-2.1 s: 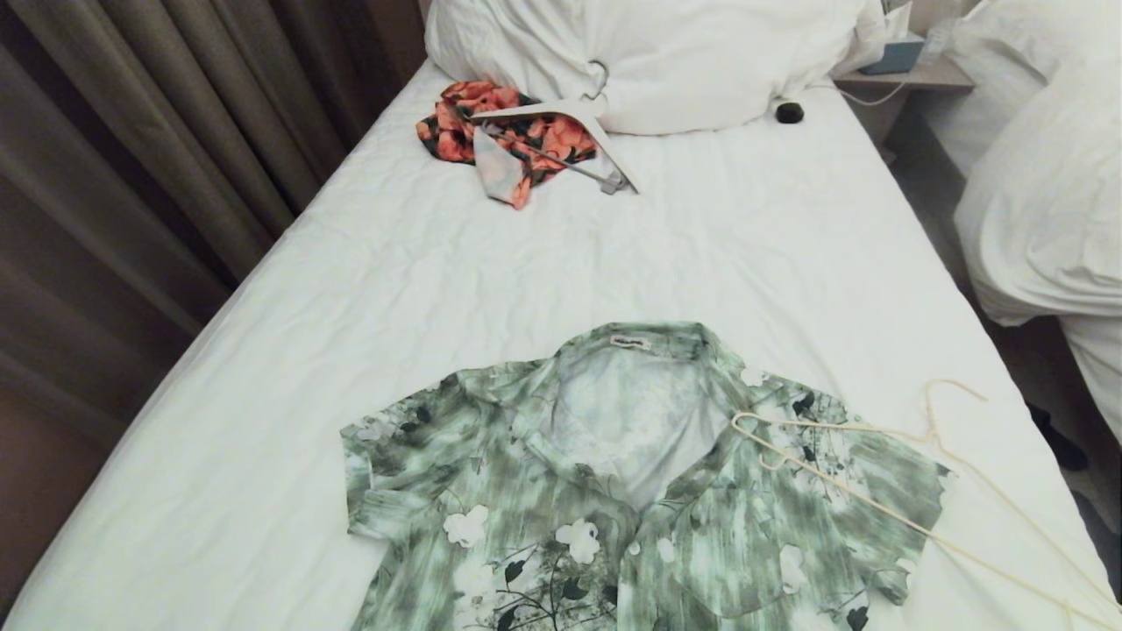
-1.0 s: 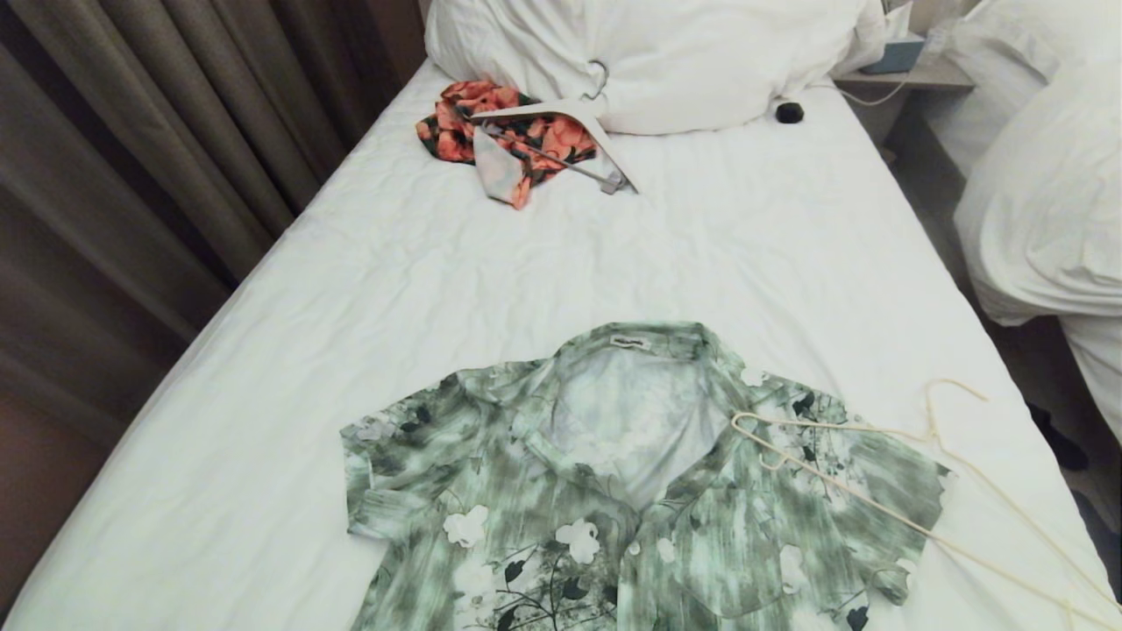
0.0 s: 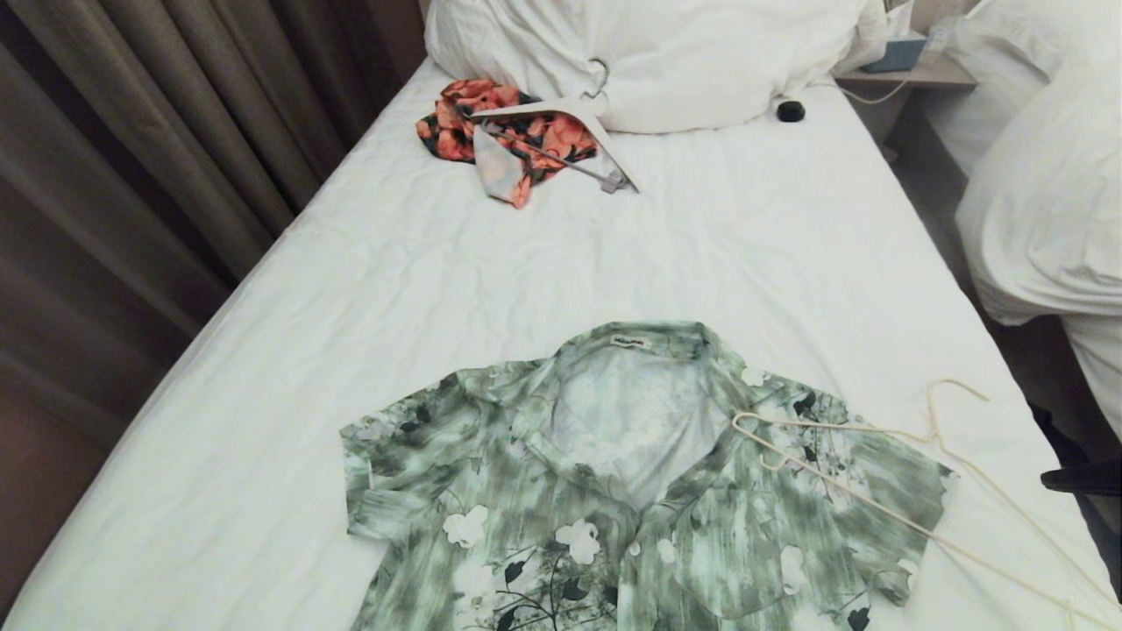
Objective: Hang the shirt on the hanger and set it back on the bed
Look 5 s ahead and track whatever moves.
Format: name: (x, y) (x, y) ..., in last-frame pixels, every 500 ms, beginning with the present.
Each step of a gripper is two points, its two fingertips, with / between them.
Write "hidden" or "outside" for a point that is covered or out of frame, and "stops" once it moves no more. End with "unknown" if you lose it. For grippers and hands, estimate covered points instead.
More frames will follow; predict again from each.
robot's right gripper: (1036, 473)/(1037, 474) (1042, 488)/(1042, 489) (1048, 505)/(1048, 506) (1047, 505)/(1047, 506) (1029, 490)/(1030, 493) (1026, 473)/(1020, 480) (993, 480)/(983, 488) (963, 491)/(950, 497) (969, 496)/(954, 502) (979, 495)/(964, 498) (977, 492)/(976, 492)

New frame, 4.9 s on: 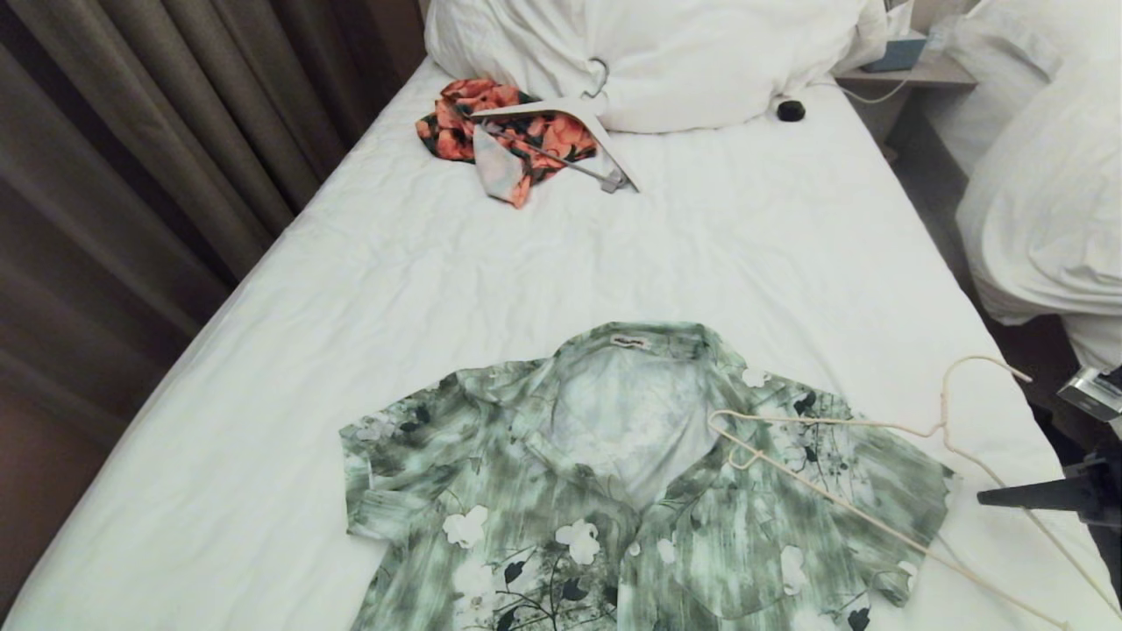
cream wire hanger: (936, 487) (939, 476) (946, 443) (948, 407) (951, 371) (955, 347) (925, 339) (915, 326) (920, 317) stops
robot's left gripper: outside outside outside outside outside (85, 619)/(87, 620) (295, 481)/(296, 481) (452, 440)/(453, 440) (520, 443)/(522, 443) (502, 447)/(540, 457) (504, 434)/(557, 446)
robot's right gripper: (979, 493)/(972, 493) (980, 484)/(980, 484) (992, 448)/(991, 447) (1001, 420)/(1000, 418) (1024, 388)/(1023, 386) (1040, 363)/(1038, 361) (1013, 356)/(1012, 355) (997, 340)/(996, 339) (1000, 333)/(999, 331) stops

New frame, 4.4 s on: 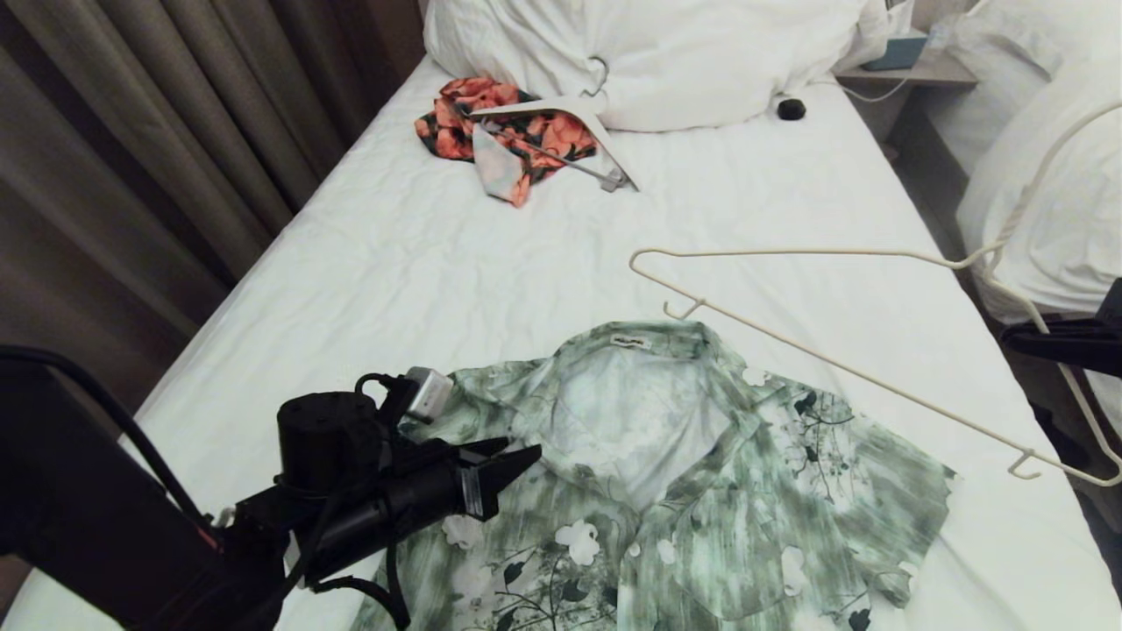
green floral shirt: (645, 498) (645, 498) (645, 498) (645, 498) (642, 495) (634, 490) (625, 479) (629, 474) (656, 485) (682, 496) (692, 505)
cream wire hanger: (920, 317) (920, 316) (920, 315) (919, 314) (902, 324) (872, 361) (814, 383) (756, 386) (756, 389) (754, 389) (745, 398)
robot's left gripper: (505, 446)/(537, 455) (503, 435)/(555, 447) (512, 423)/(569, 436) (533, 424)/(548, 427) (536, 416)/(537, 416) (513, 369)/(514, 369) (507, 310)/(508, 310) (574, 287)/(576, 287) (719, 313)/(721, 313) (832, 358)/(834, 359) (883, 414)/(885, 415)
robot's right gripper: (996, 332)/(995, 330) (996, 328)/(995, 327) (995, 327)/(994, 326) (990, 326)/(989, 325) (970, 331)/(969, 330) (934, 361)/(933, 360) (879, 381)/(878, 380) (810, 390)/(810, 389) (814, 393)/(813, 392) (817, 390)/(816, 389) (807, 402)/(806, 401)

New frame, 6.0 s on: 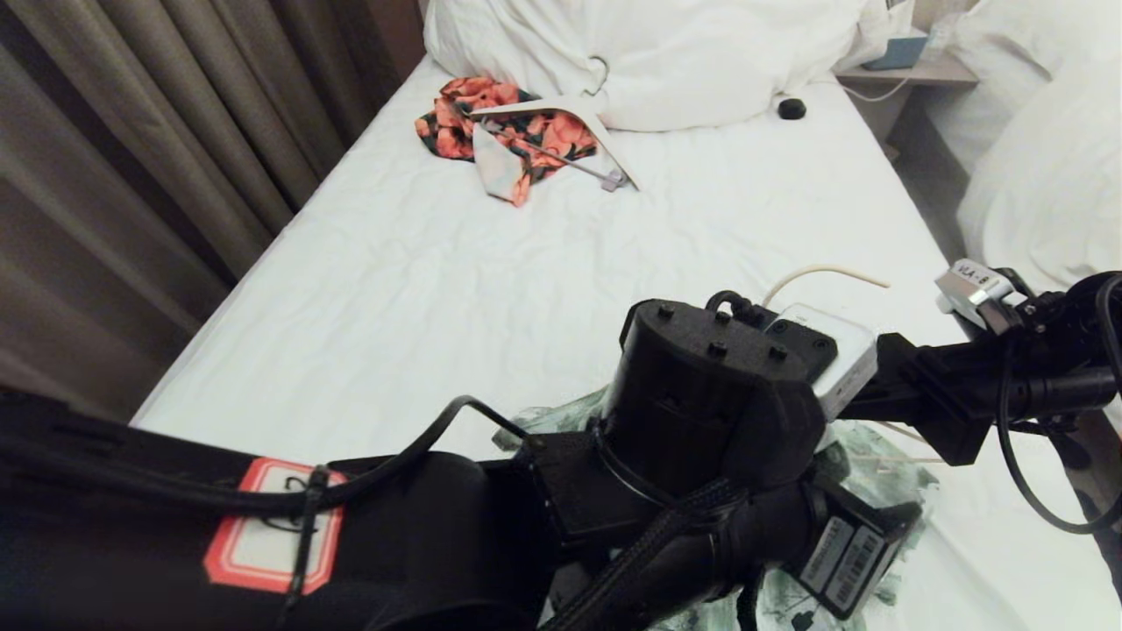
cream wire hanger: (738, 401) (732, 403) (722, 407) (707, 423) (701, 449) (700, 448) (698, 447) (699, 449) (713, 480) (710, 474) (673, 440)
robot's left gripper: (800, 440)/(904, 510) (741, 471)/(847, 556) (680, 506)/(682, 508) (449, 496)/(450, 497) (455, 436)/(492, 476) (548, 411)/(627, 487) (610, 407)/(700, 490) (637, 429)/(691, 480) (659, 458)/(667, 466) (658, 459)/(667, 467) (666, 441)/(672, 447)
robot's right gripper: (805, 404)/(804, 402) (802, 405)/(801, 404) (788, 408)/(787, 407) (783, 425)/(782, 424) (779, 449)/(777, 447) (779, 449)/(777, 448) (778, 448)/(776, 446) (776, 446)/(775, 444) (772, 442)/(771, 440) (770, 434)/(768, 432) (809, 465)/(764, 395)

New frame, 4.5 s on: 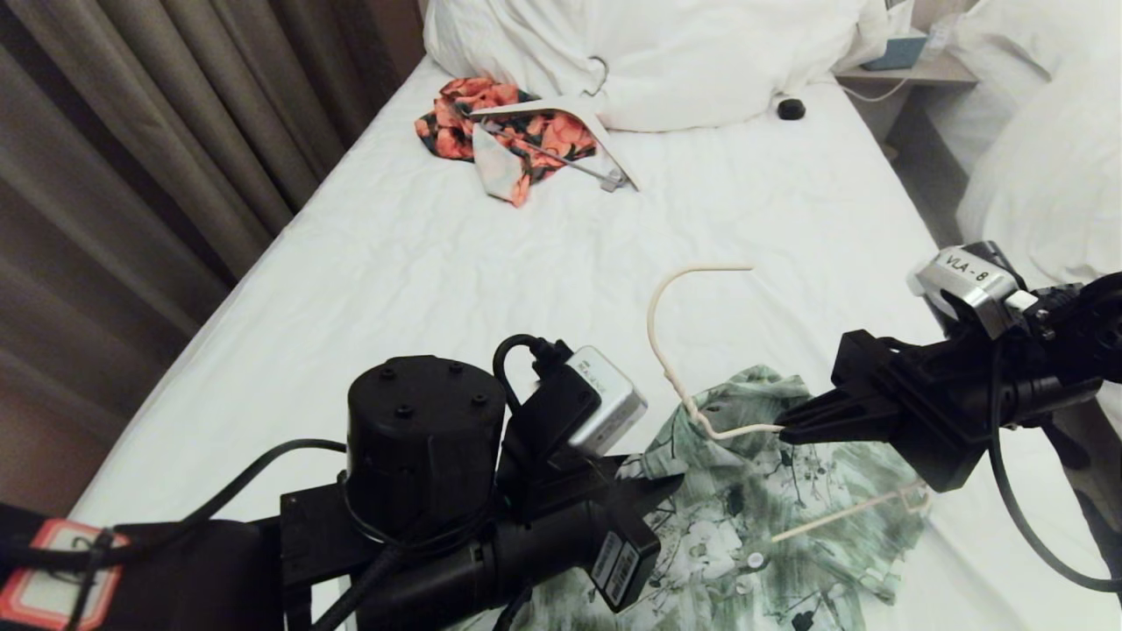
green floral shirt: (692, 524) (693, 518) (696, 512) (699, 506) (701, 500) (702, 496) (703, 489) (702, 473) (697, 450) (691, 424) (692, 409)
cream wire hanger: (713, 477) (673, 441) (679, 423) (688, 406) (697, 399) (702, 387) (707, 367) (696, 336) (691, 292) (698, 250) (716, 226)
robot's left gripper: (658, 459)/(667, 467) (666, 443)/(672, 448) (671, 427)/(677, 432) (697, 408)/(704, 413) (698, 400)/(705, 405) (707, 388)/(714, 394) (713, 377)/(720, 382) (715, 353)/(723, 358) (694, 305)/(703, 310) (706, 266)/(717, 270) (734, 243)/(745, 246)
robot's right gripper: (770, 435)/(769, 433) (803, 464)/(760, 398) (938, 432)/(871, 335) (1038, 451)/(960, 345) (1023, 420)/(992, 380) (1059, 404)/(1057, 403) (1087, 406)/(1086, 405) (1062, 419)/(1061, 418) (1056, 393)/(1055, 392) (1004, 364)/(1004, 365) (896, 399)/(896, 399)

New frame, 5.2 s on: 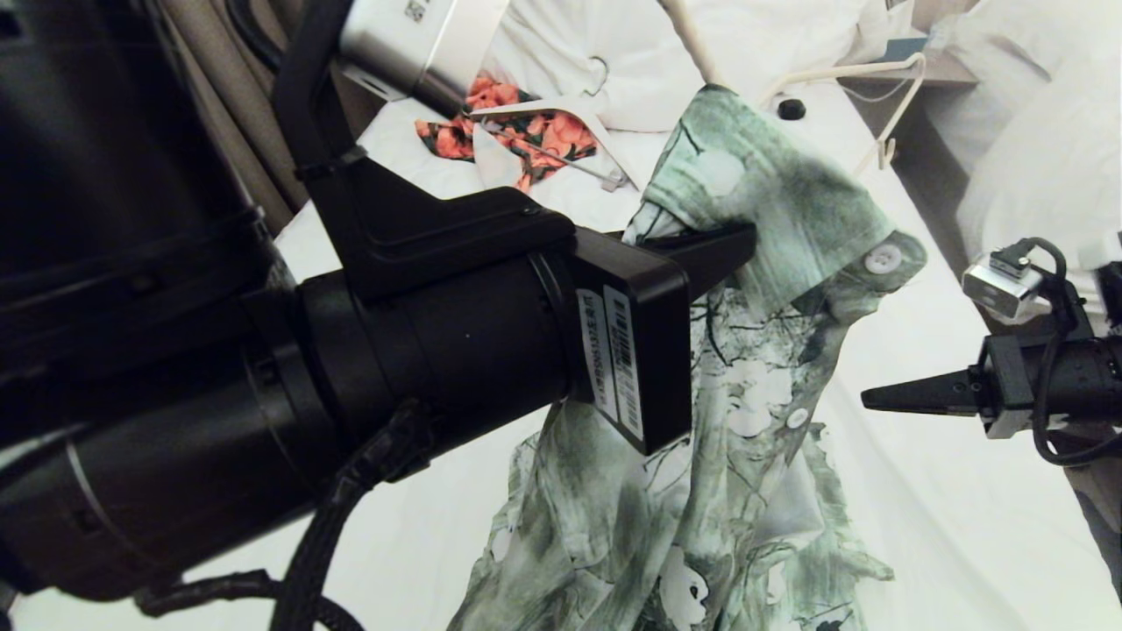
green floral shirt: (694, 403) (691, 403) (687, 401) (682, 399) (677, 396) (676, 415) (676, 434) (676, 454) (685, 474) (694, 494) (701, 508)
cream wire hanger: (724, 214) (718, 214) (714, 212) (709, 209) (705, 207) (698, 240) (690, 274) (683, 308) (669, 359) (655, 410) (645, 447)
robot's left gripper: (735, 239)/(746, 243) (729, 240)/(740, 243) (725, 244)/(736, 248) (722, 239)/(733, 242) (716, 233)/(726, 237) (719, 227)/(730, 230) (724, 228)/(735, 231) (695, 324)/(704, 328) (674, 357)/(682, 360) (637, 424)/(645, 429) (628, 505)/(635, 512)
robot's right gripper: (857, 397)/(857, 397) (838, 375)/(838, 375) (774, 379)/(775, 379) (781, 373)/(799, 376) (745, 361)/(773, 357) (712, 378)/(745, 371) (726, 380)/(726, 380) (766, 354)/(766, 355) (783, 354)/(784, 355) (792, 342)/(793, 343) (793, 329)/(794, 330)

